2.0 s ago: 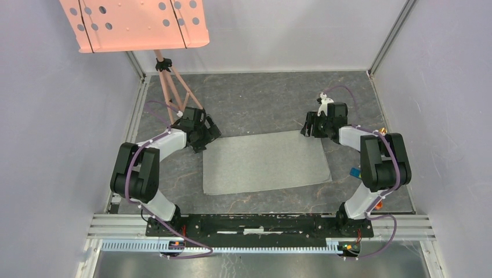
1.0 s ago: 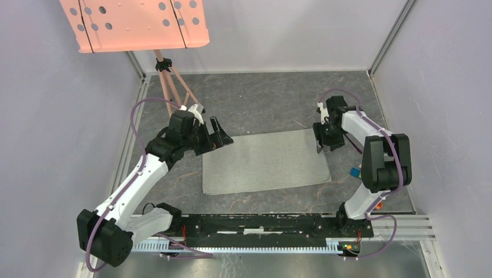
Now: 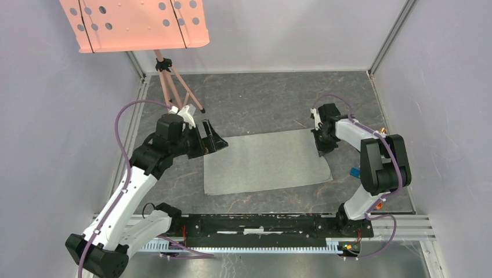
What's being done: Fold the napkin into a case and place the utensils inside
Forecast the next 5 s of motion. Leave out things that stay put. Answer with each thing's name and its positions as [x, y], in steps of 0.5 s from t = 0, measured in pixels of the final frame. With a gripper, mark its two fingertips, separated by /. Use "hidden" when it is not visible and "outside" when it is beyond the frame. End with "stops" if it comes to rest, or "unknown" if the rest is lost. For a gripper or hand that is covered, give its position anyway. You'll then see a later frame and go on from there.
grey cloth napkin: [266, 162] [281, 160] [264, 164] [259, 164] [254, 164] stops
robot's left gripper: [210, 149]/[227, 144] [209, 152]/[226, 147] [208, 154]/[224, 149] [205, 156]/[222, 151] [203, 157]/[220, 152] [203, 158]/[220, 152] stops
robot's right gripper: [321, 154]/[321, 154] [336, 146]/[336, 146] [279, 154]/[279, 154] [242, 162]/[242, 162] [236, 162]/[236, 162] [232, 164]/[232, 164] [229, 165]/[229, 165] [224, 161]/[233, 156] [251, 176]/[261, 172] [246, 182]/[253, 181] [229, 188]/[237, 185]

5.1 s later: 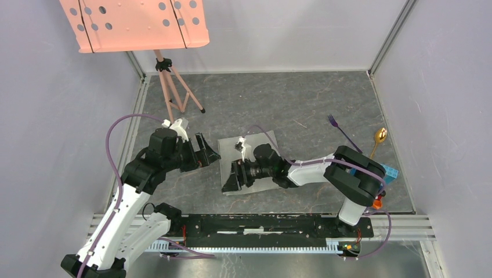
robot's left gripper: [202, 161]/[219, 156] [210, 168]/[224, 164] [219, 187]/[234, 186] [223, 189]/[230, 188] [225, 189]/[227, 189] [225, 188]/[226, 188] [225, 188]/[226, 188] [227, 156]/[230, 155] [224, 147]/[224, 147] [221, 145]/[222, 145] [216, 145]/[225, 142]
robot's right gripper: [223, 189]/[231, 185] [246, 183]/[251, 180] [272, 184]/[273, 183] [274, 182]/[275, 182] [275, 182]/[276, 181] [276, 181]/[278, 180] [281, 182]/[283, 181] [264, 145]/[266, 144] [267, 138]/[267, 137] [273, 132]/[275, 132] [276, 175]/[277, 174]

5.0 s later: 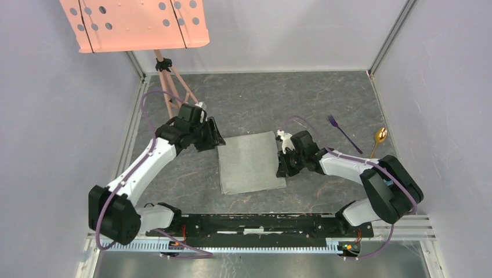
grey cloth napkin: [251, 163] [262, 158] [268, 154] [268, 154] [272, 158] [278, 163] stops
robot's left gripper: [215, 146]/[225, 143] [212, 151]/[223, 148] [221, 150]/[236, 146] [226, 150]/[237, 148] [229, 155]/[232, 155] [250, 189]/[253, 188] [249, 193]/[256, 190] [250, 193]/[256, 191] stops
robot's right gripper: [277, 175]/[278, 175] [296, 137]/[296, 137] [272, 136]/[274, 135] [284, 152]/[285, 151] [283, 155]/[284, 154] [300, 166]/[307, 165] [310, 182]/[317, 182] [309, 184]/[313, 184] stops

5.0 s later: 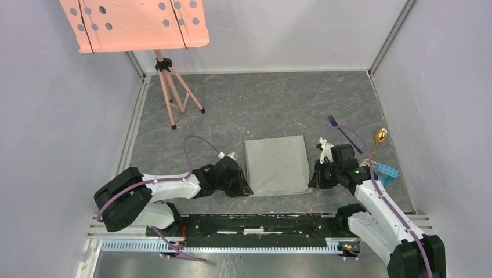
robot's left gripper: [249, 193]/[252, 192] [249, 194]/[254, 192] [248, 196]/[253, 194] [248, 196]/[252, 195] [248, 197]/[250, 196] [246, 198]/[249, 197] [237, 201]/[242, 199] [253, 190]/[255, 189] [256, 180]/[258, 180] [255, 188]/[256, 188] [256, 187]/[259, 186]
robot's right gripper: [308, 185]/[308, 185] [282, 170]/[282, 170] [252, 140]/[252, 140] [253, 140]/[253, 140] [252, 141]/[252, 141] [251, 140]/[251, 140] [247, 139]/[255, 138] [275, 139]/[281, 138] [280, 139]/[285, 139] [287, 136]/[291, 137] [287, 128]/[294, 129]

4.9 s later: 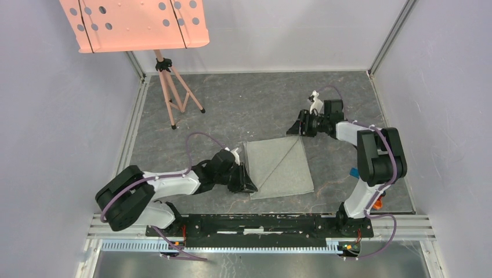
robot's left gripper: [254, 190]/[257, 190] [261, 164]/[264, 163] [251, 164]/[255, 162] [221, 164]/[229, 161] [217, 167]/[225, 164] [217, 168]/[226, 165] [217, 168]/[226, 165] [215, 170]/[228, 164] [240, 171]/[250, 158] [251, 161]/[255, 153] [247, 155]/[247, 155]
robot's right gripper: [287, 133]/[294, 134] [281, 165]/[285, 163] [298, 172]/[304, 171] [264, 186]/[274, 176] [265, 192]/[270, 187] [263, 195]/[269, 189] [263, 197]/[269, 191] [268, 190]/[268, 190] [268, 188]/[268, 188] stops

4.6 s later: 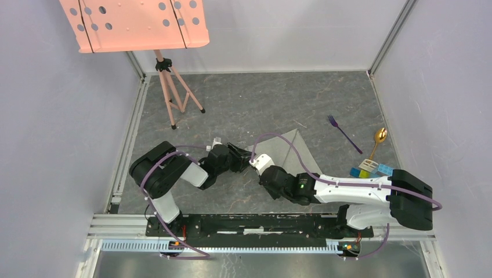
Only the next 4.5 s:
grey cloth napkin: [284, 164] [258, 166] [181, 173] [201, 183] [229, 173] [239, 169] [239, 169] [239, 168] stops
robot's left gripper: [252, 159]/[255, 153] [235, 153]/[235, 153] [166, 144]/[166, 144] [215, 154]/[215, 154] [254, 145]/[254, 145] [245, 127]/[259, 126] [211, 146]/[221, 142] [212, 144]/[215, 143] [210, 146]/[210, 146] [207, 144]/[212, 142]
robot's right gripper: [268, 186]/[268, 186] [250, 189]/[250, 189] [178, 194]/[178, 194] [233, 187]/[233, 187] [264, 181]/[264, 181] [272, 177]/[282, 171] [251, 142]/[261, 138] [259, 139]/[267, 137] [263, 136]/[265, 135] [266, 137]/[277, 132]

